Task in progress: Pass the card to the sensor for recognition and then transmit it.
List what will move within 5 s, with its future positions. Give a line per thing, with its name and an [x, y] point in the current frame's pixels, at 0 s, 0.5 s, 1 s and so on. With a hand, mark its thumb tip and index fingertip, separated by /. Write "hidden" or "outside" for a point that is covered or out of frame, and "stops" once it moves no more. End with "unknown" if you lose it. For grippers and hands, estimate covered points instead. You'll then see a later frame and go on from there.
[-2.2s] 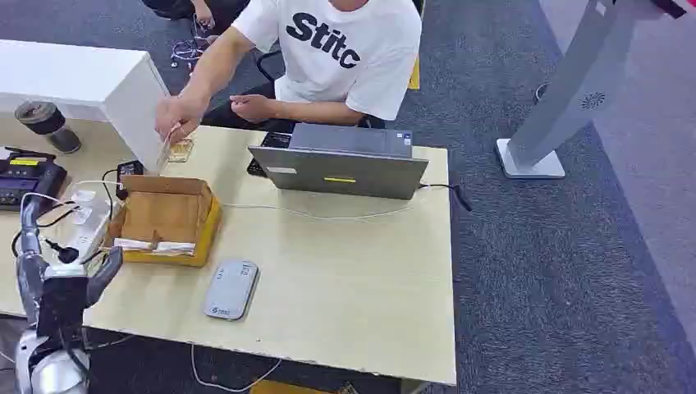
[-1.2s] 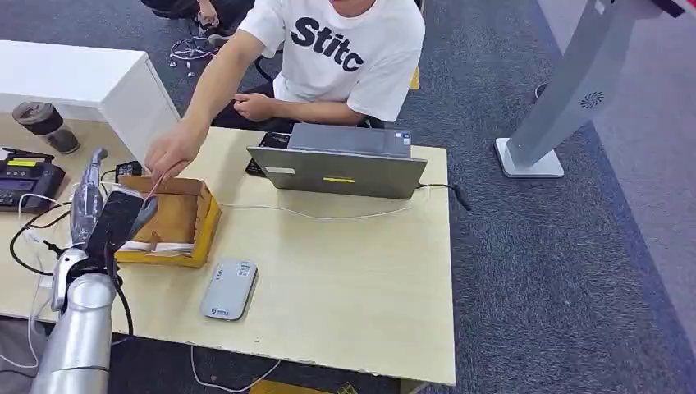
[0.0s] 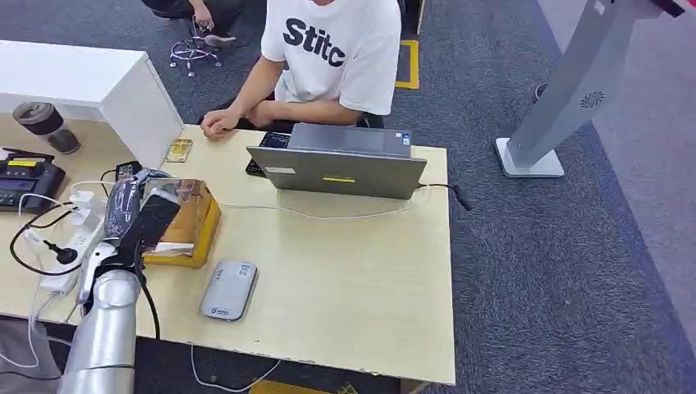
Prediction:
beige printed card: [178, 189] [246, 214] [249, 227] [252, 240] [255, 255] [252, 272] [242, 278] [233, 278] [221, 278] [211, 277] [207, 272]
robot hand: [170, 193]/[165, 175] [236, 217]/[239, 201] [243, 230]/[248, 214] [249, 243]/[257, 226] [254, 258]/[263, 243] [251, 275]/[260, 262] [242, 283]/[250, 268] [233, 282]/[239, 267] [221, 283]/[226, 268] [211, 282]/[214, 268] [206, 277]/[207, 263]

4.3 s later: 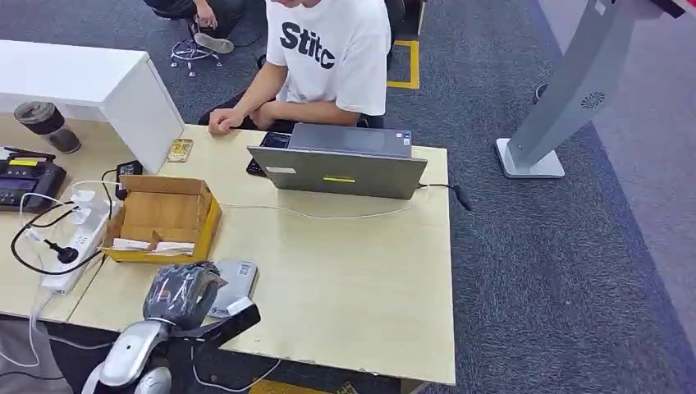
beige printed card: [213, 280] [209, 274] [204, 268] [208, 261] [222, 264] [223, 272] [222, 282] [225, 279] [214, 247] [198, 186] [183, 133]
robot hand: [213, 284]/[216, 270] [208, 279]/[210, 265] [203, 274]/[203, 260] [211, 266]/[214, 252] [223, 268]/[228, 254] [223, 275]/[227, 261] [223, 286]/[228, 271] [226, 283]/[231, 268] [217, 253]/[220, 237] [197, 189]/[197, 171] [173, 154]/[168, 122]
human hand on the left: [221, 127]/[213, 134] [221, 127]/[213, 134] [221, 127]/[213, 134] [221, 127]/[213, 134] [221, 127]/[213, 134] [221, 127]/[213, 134] [222, 128]/[214, 135] [220, 121]/[215, 130] [217, 160]/[213, 169] [219, 201]/[206, 192] [190, 147]/[177, 134]
human hand on the right: [254, 110]/[256, 120] [254, 110]/[256, 120] [254, 110]/[256, 120] [254, 110]/[256, 120] [254, 110]/[256, 120] [254, 110]/[256, 120] [253, 110]/[254, 120] [245, 106]/[246, 115] [239, 102]/[242, 111] [240, 101]/[242, 112] [239, 97]/[240, 107]

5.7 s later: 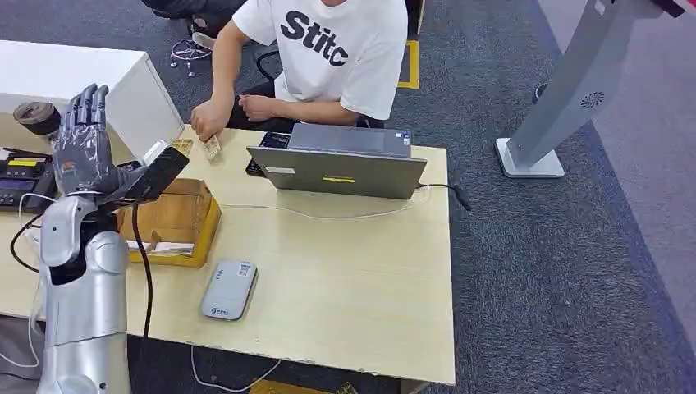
beige printed card: [211, 146] [226, 146] stops
robot hand: [145, 165]/[103, 87] [140, 220]/[102, 145] [156, 273]/[99, 213] [151, 285]/[80, 232] [158, 286]/[91, 233] [170, 272]/[127, 212] [173, 262]/[157, 197] [178, 275]/[176, 212] [177, 274]/[176, 210] stops
human hand on the left: [206, 138]/[199, 134] [209, 139]/[201, 136] [208, 146]/[200, 147] [207, 143]/[198, 145] [206, 141]/[197, 144] [206, 141]/[197, 144] [204, 140]/[196, 144] [204, 140]/[196, 144] [204, 140]/[196, 144] [204, 140]/[196, 144] [264, 106]/[256, 110]

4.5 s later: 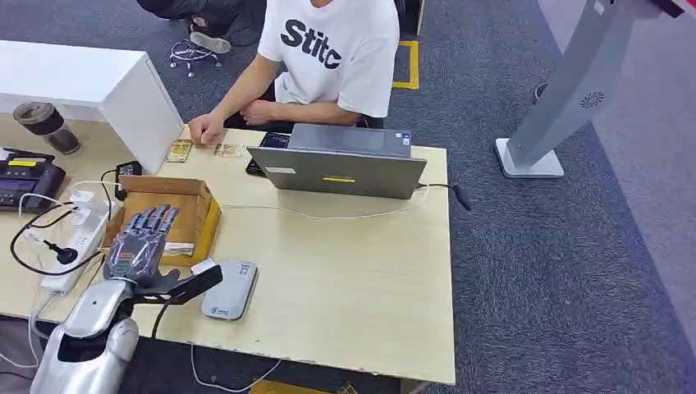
gold patterned card: hidden hidden hidden hidden hidden hidden [167, 245] [167, 245] [164, 238] [154, 222] [137, 203]
robot hand: [176, 272]/[176, 208] [173, 274]/[173, 211] [169, 276]/[168, 214] [166, 275]/[161, 214] [166, 271]/[161, 210] [169, 263]/[165, 213] [165, 251]/[164, 229] [164, 248]/[163, 233] [158, 239]/[158, 224] [146, 224]/[145, 209] [128, 206]/[126, 191]
human hand on the left: [204, 140]/[196, 144] [264, 106]/[256, 110] [264, 105]/[257, 111] [198, 146]/[193, 152] [185, 168]/[169, 174] [188, 177]/[160, 186] [188, 177]/[161, 187] [188, 177]/[161, 187] [244, 128]/[231, 139] [203, 136]/[191, 145] [150, 151]/[139, 159]
human hand on the right: [242, 107]/[244, 115] [238, 99]/[239, 109] stops

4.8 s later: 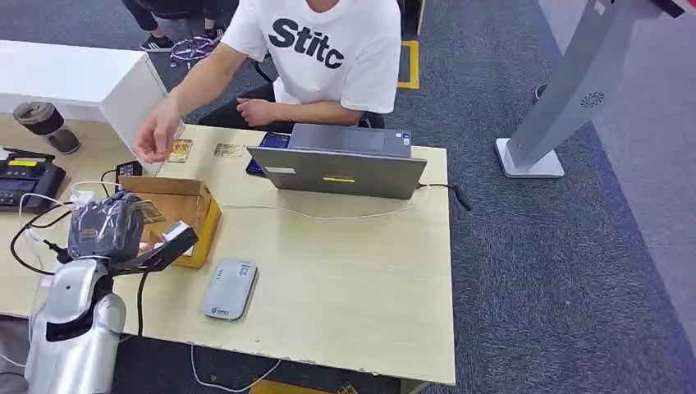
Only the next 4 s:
gold patterned card: [147, 212] [122, 188] [97, 164] [110, 153] [147, 151] [177, 150] stops
robot hand: [138, 214]/[136, 199] [112, 194]/[110, 178] [86, 173]/[84, 157] [86, 174]/[62, 152] [103, 191]/[41, 159] [106, 221]/[19, 191] [60, 286]/[0, 302] [36, 333]/[0, 362] [32, 370]/[0, 386]
human hand on the left: [162, 151]/[148, 159] [131, 151]/[126, 160] [100, 150]/[103, 161] [111, 148]/[114, 157] [151, 144]/[148, 149] [183, 142]/[174, 143] [184, 148]/[174, 151] [186, 152]/[175, 163] [185, 152]/[175, 162]
human hand on the right: [237, 99]/[238, 108] [236, 99]/[237, 108] [234, 100]/[235, 109] [233, 101]/[235, 110] [231, 104]/[234, 112] [230, 109]/[234, 116] [231, 113]/[235, 121] [230, 104]/[232, 114] [229, 102]/[232, 112]

